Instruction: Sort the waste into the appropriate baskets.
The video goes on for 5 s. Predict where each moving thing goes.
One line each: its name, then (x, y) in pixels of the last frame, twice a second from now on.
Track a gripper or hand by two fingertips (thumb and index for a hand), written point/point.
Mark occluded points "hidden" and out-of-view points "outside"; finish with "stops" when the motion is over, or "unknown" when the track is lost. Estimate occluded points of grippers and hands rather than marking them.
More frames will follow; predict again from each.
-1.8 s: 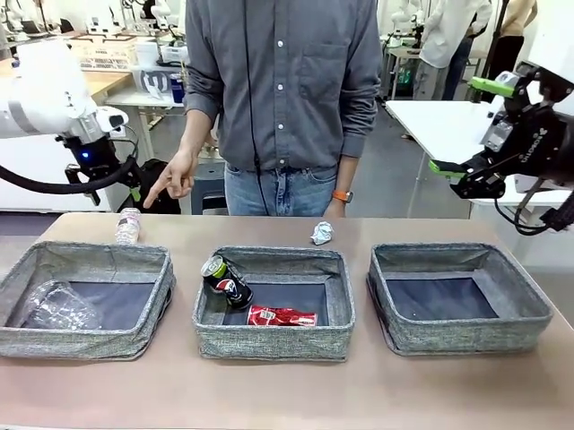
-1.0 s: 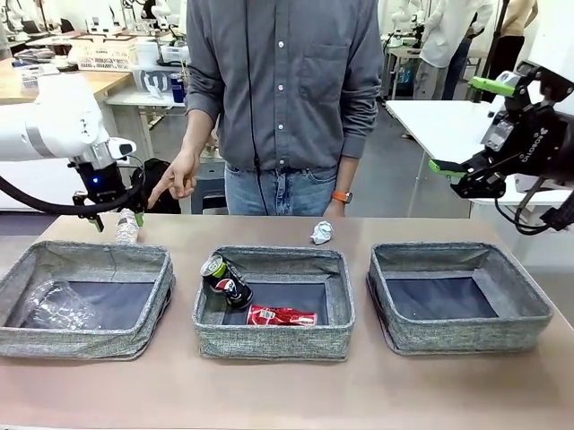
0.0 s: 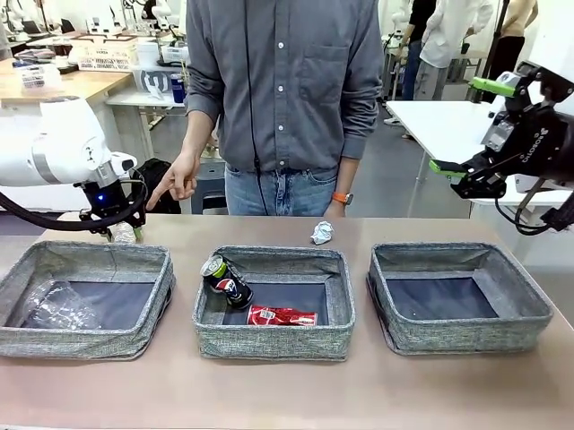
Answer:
clear plastic bottle with blue cap and pink label: (125, 229) (119, 229) (100, 221) (71, 223) (52, 221) (169, 207) (255, 167) (265, 133) (262, 93) (285, 40) (286, 39)
hand on the left: (194, 186)/(148, 210) (192, 186)/(146, 208) (192, 184)/(151, 203) (204, 206)/(181, 221) (212, 223)/(204, 235) outside (222, 222)/(214, 236) (230, 222)/(222, 236) (238, 221)/(230, 236) stops
hand on the right: (323, 225)/(330, 238) (322, 225)/(329, 238) (320, 225)/(327, 238) (313, 223)/(320, 236) (307, 221)/(313, 234) (307, 221)/(313, 235) (317, 223)/(323, 237) (326, 225)/(333, 239) stops
robot's left gripper: (135, 243)/(118, 245) (130, 241)/(120, 243) (110, 233)/(101, 234) (90, 206)/(80, 208) (62, 232)/(51, 233) (163, 219)/(153, 222) (282, 169)/(267, 171) (284, 186)/(269, 187) (277, 105)/(259, 109) (299, 60)/(280, 63) (301, 58)/(282, 61)

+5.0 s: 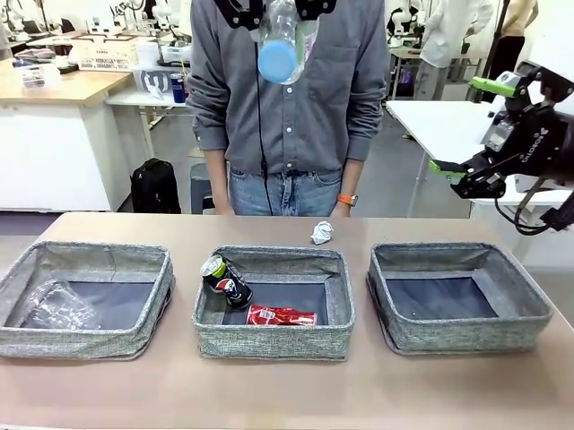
clear plastic bottle with blue cap and pink label: (286, 39) (286, 39) (286, 39) (279, 45) (263, 62) (246, 79) (123, 193) (72, 250) (74, 256) (92, 271) (119, 296)
hand on the left: (235, 221)/(227, 236) (235, 221)/(227, 236) (218, 204)/(196, 216) (191, 181)/(147, 192) (186, 189)/(140, 207) (181, 196)/(134, 221) stops
robot's left gripper: (301, 58)/(282, 61) (300, 58)/(281, 61) (300, 58)/(281, 61) (300, 58)/(281, 61) (300, 58)/(281, 61) (253, 100)/(236, 102) (123, 214)/(108, 216) (75, 269)/(61, 273) (86, 270)/(73, 274) (97, 257)/(66, 267) (105, 242)/(48, 261)

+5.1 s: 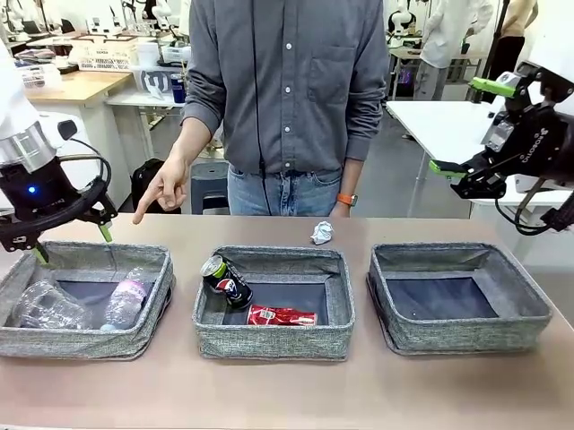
hand on the left: (183, 196)/(135, 223) (193, 205)/(160, 228) (203, 215)/(184, 232) (214, 222)/(206, 236) (223, 221)/(215, 235) (232, 221)/(225, 235) stops
hand on the right: (328, 226)/(335, 239) (320, 224)/(326, 238) (312, 223)/(318, 236) (306, 221)/(312, 234) (312, 218)/(318, 228) (317, 214)/(323, 223) (314, 194)/(321, 211) (306, 177)/(326, 208) stops
robot's left gripper: (105, 241)/(47, 260) (132, 213)/(76, 238) (145, 70)/(123, 142) (52, 62)/(80, 143) (86, 53)/(101, 135) stops
robot's right gripper: (435, 162)/(471, 86) (435, 162)/(471, 86) (436, 162)/(472, 86) (436, 162)/(472, 86) (436, 162)/(472, 86) (436, 162)/(472, 86) (436, 162)/(472, 86) (430, 169)/(461, 95) (335, 224)/(304, 192) (367, 225)/(329, 215) (387, 211)/(343, 222)

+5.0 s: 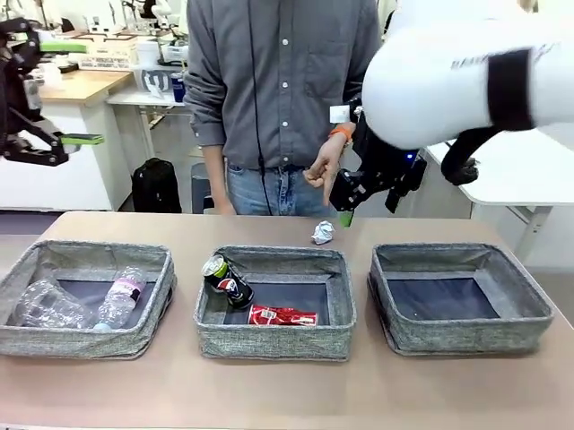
crumpled white paper ball: (322, 233) (322, 233) (322, 233) (322, 233) (322, 233) (322, 233) (325, 234) (326, 234) (331, 224) (337, 213) (338, 197)
hand on the left: (236, 220)/(229, 235) (234, 220)/(227, 235) (235, 220)/(228, 235) (235, 220)/(228, 235) (235, 220)/(228, 235) (235, 220)/(228, 235) (234, 220)/(226, 235) (234, 220)/(227, 235) (228, 221)/(221, 235) (221, 222)/(213, 235) (215, 222)/(207, 236)
hand on the right: (306, 176)/(326, 206) (303, 174)/(325, 205) (304, 174)/(326, 206) (303, 176)/(326, 206) (303, 177)/(325, 207) (302, 177)/(325, 207) (302, 177)/(323, 208) (302, 177)/(323, 208) (306, 189)/(322, 215) (312, 204)/(322, 224) (316, 216)/(321, 232)
robot's right gripper: (387, 211)/(343, 222) (358, 204)/(319, 206) (350, 204)/(312, 203) (344, 216)/(309, 211) (339, 231)/(306, 227) (330, 230)/(312, 228) (334, 234)/(320, 233) (327, 233)/(326, 233) (323, 234)/(321, 234) (352, 210)/(350, 210) (351, 207)/(349, 207)

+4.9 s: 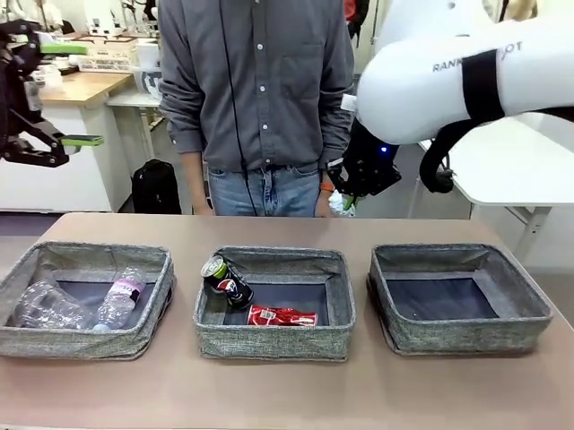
crumpled white paper ball: (343, 203) (319, 172) (309, 103) (311, 25) (315, 20) (314, 20) (314, 20) (314, 20) (353, 60) (417, 128) (454, 187)
hand on the left: (215, 222)/(207, 236) (212, 222)/(205, 236) (219, 222)/(212, 236) (239, 222)/(231, 236) (239, 222)/(231, 236) (238, 222)/(230, 236) (237, 222)/(229, 236) stops
hand on the right: (316, 216)/(321, 231) (316, 219)/(322, 234) (317, 222)/(324, 237) (336, 225)/(343, 239) (332, 225)/(338, 239) (330, 225)/(337, 239) (336, 201)/(336, 214) (357, 200)/(375, 219) (368, 210)/(402, 234) stops
robot's right gripper: (349, 206)/(347, 206) (339, 211)/(336, 211) (317, 101)/(314, 102) (321, 25)/(318, 25) (325, 19)/(321, 20) (325, 19)/(321, 20) (325, 19)/(321, 20) (325, 19)/(321, 20) (325, 19)/(321, 20) (414, 87)/(411, 88) (464, 231)/(462, 231)

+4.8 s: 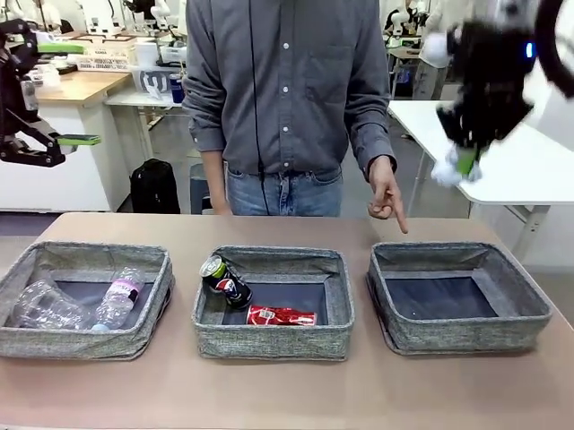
crumpled white paper ball: (456, 169) (452, 213) (449, 257) (443, 285) (436, 301) (430, 314) stops
hand on the left: (232, 222)/(225, 236) (232, 222)/(225, 236) (232, 222)/(224, 236) (231, 222)/(224, 236) (231, 222)/(224, 236) (228, 221)/(221, 236) (218, 222)/(211, 236) (210, 222)/(203, 236) (212, 222)/(204, 236) (228, 222)/(221, 236) (236, 222)/(228, 236)
hand on the right: (370, 210)/(405, 233) (370, 210)/(405, 233) (370, 210)/(405, 234) (368, 209)/(401, 231) (366, 207)/(396, 227) (357, 208)/(381, 225) (325, 218)/(333, 231) (311, 219)/(317, 234) (319, 223)/(325, 238) (329, 227)/(335, 241) (334, 228)/(340, 242)
robot's right gripper: (467, 170)/(465, 170) (458, 300)/(456, 300) (457, 284)/(455, 284) (465, 281)/(445, 276) (466, 281)/(439, 274) (479, 276)/(432, 262) (460, 232)/(413, 199) (423, 157)/(411, 88) stops

